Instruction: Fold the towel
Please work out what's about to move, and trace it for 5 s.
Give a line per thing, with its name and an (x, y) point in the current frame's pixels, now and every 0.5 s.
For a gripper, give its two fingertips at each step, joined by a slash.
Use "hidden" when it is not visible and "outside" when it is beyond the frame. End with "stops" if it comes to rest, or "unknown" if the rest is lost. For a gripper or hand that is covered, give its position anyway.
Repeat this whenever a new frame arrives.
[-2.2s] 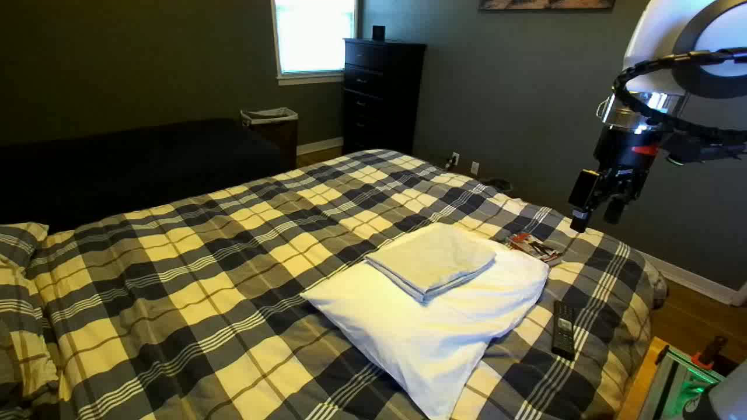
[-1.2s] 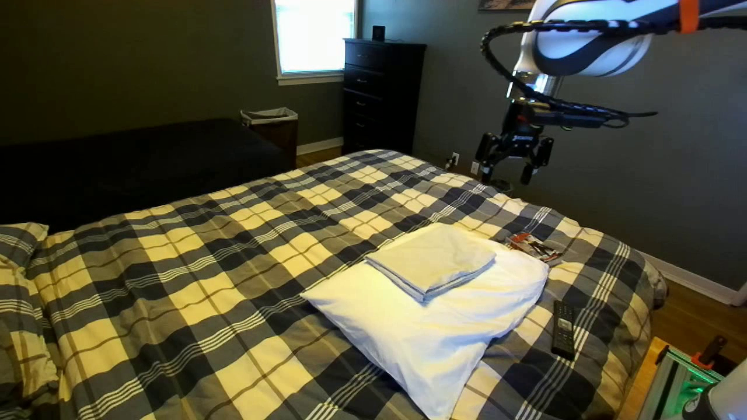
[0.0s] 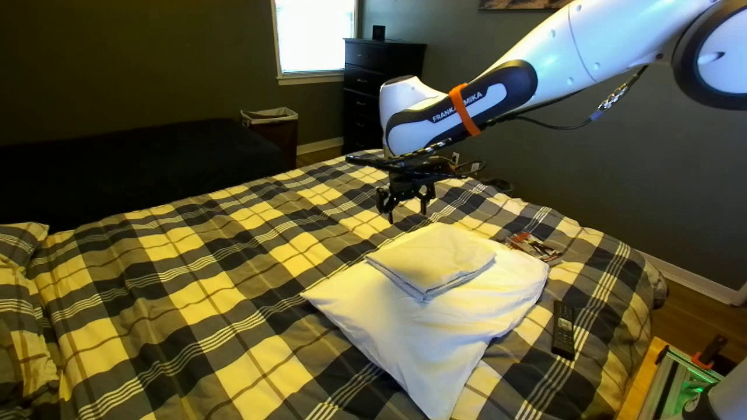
gripper: (423, 213)/(393, 222) (421, 215)/(391, 224) (408, 223)/(380, 233) (396, 231)/(370, 244) (387, 238)/(362, 251) (387, 245)/(363, 259) (385, 251)/(374, 259) (380, 251)/(380, 251) (394, 246)/(394, 246) (402, 246)/(402, 246) (407, 248)/(406, 249)

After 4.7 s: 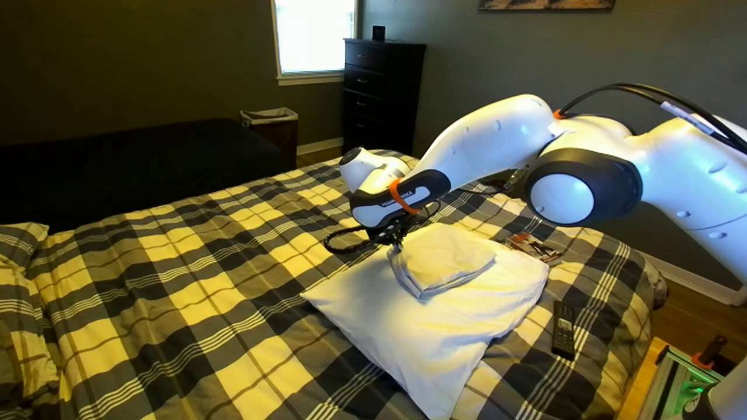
light grey towel: (440, 259) (443, 259) (447, 258) (450, 259) (453, 261) (456, 262) stops
gripper: (402, 246)/(402, 246) (413, 250)/(412, 251) (422, 245)/(421, 245) (429, 247)/(429, 248) (453, 246)/(452, 247) (467, 247)/(466, 247) (474, 245)/(473, 245) (482, 246)/(481, 246) (485, 246)/(485, 247) (493, 244)/(480, 248) (497, 236)/(470, 243)

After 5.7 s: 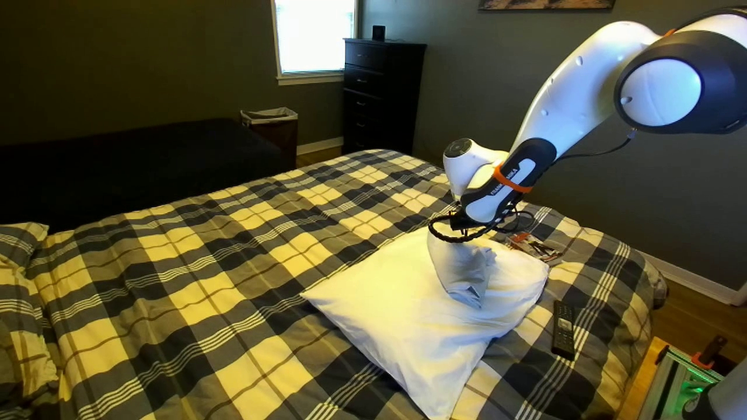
gripper: (492, 227)/(464, 232) (486, 205)/(459, 208) (482, 202)/(456, 203) (466, 208)/(441, 210) (462, 214)/(438, 218) (461, 219)/(438, 223) (459, 223)/(436, 226) (452, 227)/(436, 228) (445, 226)/(442, 227) (439, 219)/(439, 219) (437, 216)/(437, 216)

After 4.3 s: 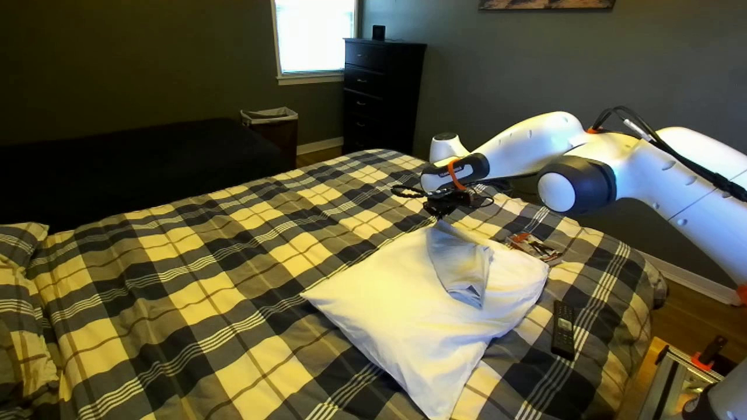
light grey towel: (459, 261) (458, 259) (458, 260) (459, 260) (460, 261) (460, 262) (461, 264) (461, 267) (462, 272) stops
gripper: (441, 222)/(441, 222) (437, 216)/(436, 216) (442, 218)/(441, 218) (454, 221)/(454, 221) (466, 222)/(466, 222) (470, 223)/(469, 224) (468, 226)/(467, 226) (464, 249)/(464, 249) (471, 266)/(471, 266) (469, 276)/(469, 276) (474, 281)/(473, 282)

